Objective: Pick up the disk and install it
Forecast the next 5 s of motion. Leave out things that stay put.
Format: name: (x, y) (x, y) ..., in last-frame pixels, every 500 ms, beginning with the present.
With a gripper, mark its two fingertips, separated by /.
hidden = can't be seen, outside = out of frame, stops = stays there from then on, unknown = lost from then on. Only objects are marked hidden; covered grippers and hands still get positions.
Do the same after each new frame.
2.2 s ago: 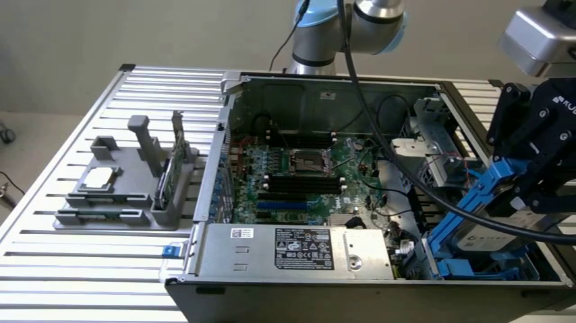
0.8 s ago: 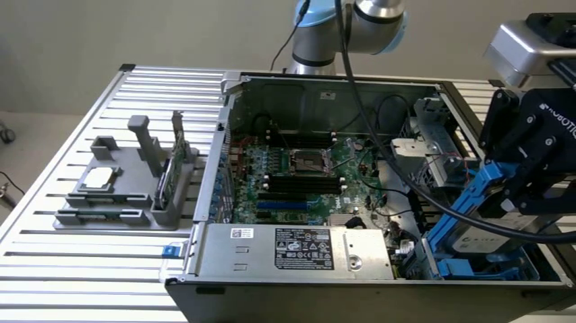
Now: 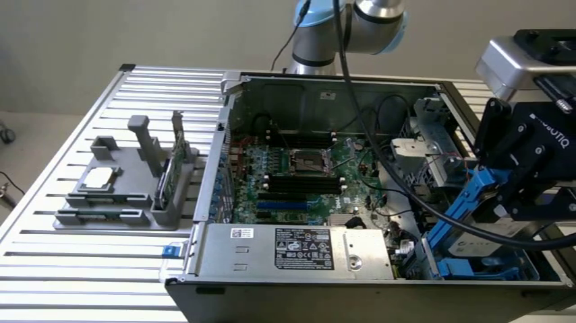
hard disk in blue caddy: (482, 223) (480, 225) (478, 229) (475, 231) (472, 235) (470, 239) (468, 242) (468, 245) (467, 247) (467, 250) (466, 252)
black two-finger gripper: (475, 217)/(472, 198) (470, 222)/(467, 203) (465, 226)/(463, 207) (462, 231)/(459, 212) (458, 235)/(455, 216) (455, 239)/(452, 220) (453, 242)/(450, 223) (452, 243)/(449, 223) stops

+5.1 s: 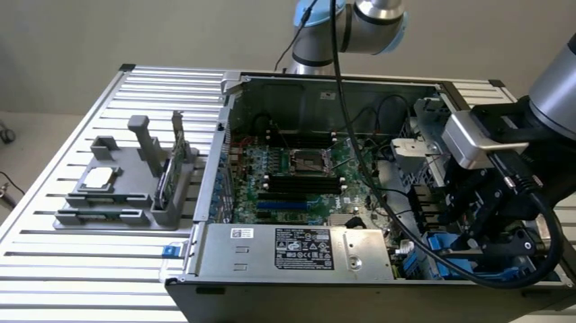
black two-finger gripper: (452, 247)/(448, 225) (456, 243)/(452, 222) (459, 240)/(455, 219) (463, 237)/(459, 216) (466, 235)/(462, 214) (465, 239)/(461, 218) (464, 242)/(460, 222) (466, 238)/(462, 218) (469, 234)/(464, 214) (472, 230)/(468, 210) (475, 228)/(471, 207)

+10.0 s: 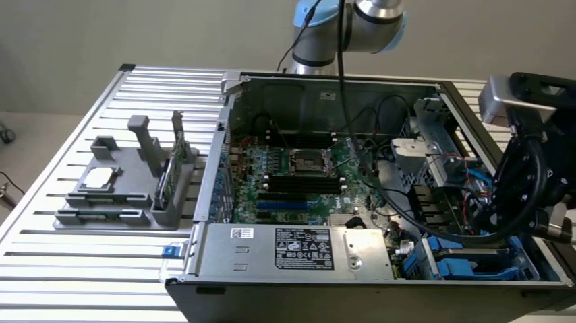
black two-finger gripper: (476, 224)/(473, 210) (478, 224)/(474, 211) (479, 224)/(475, 211) (480, 224)/(475, 212) (482, 224)/(475, 212) (483, 225)/(474, 212) (485, 227)/(474, 211) (487, 228)/(474, 211) (489, 228)/(474, 209) stops

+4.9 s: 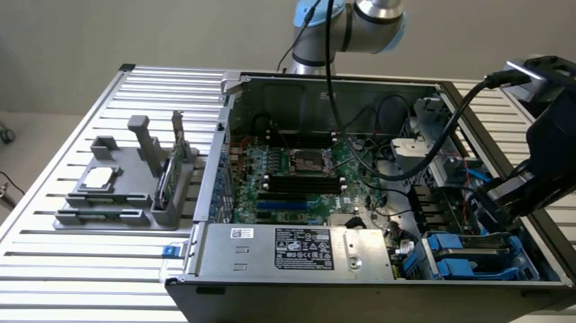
black two-finger gripper: (491, 229)/(473, 206) (494, 226)/(477, 200) (497, 223)/(481, 194) (503, 219)/(487, 183) (508, 212)/(494, 171) (512, 207)/(501, 163) (517, 207)/(506, 161) (519, 208)/(507, 161) stops

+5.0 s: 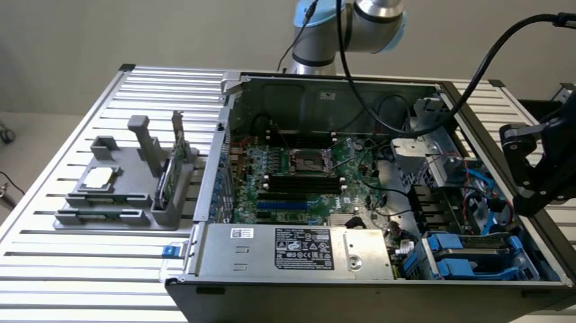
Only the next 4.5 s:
black two-finger gripper: (519, 213)/(506, 162) (518, 214)/(505, 164) (517, 216)/(503, 165) (514, 219)/(502, 169) (511, 223)/(501, 176) (508, 224)/(501, 180) (505, 225)/(500, 183) (501, 223)/(498, 181) stops

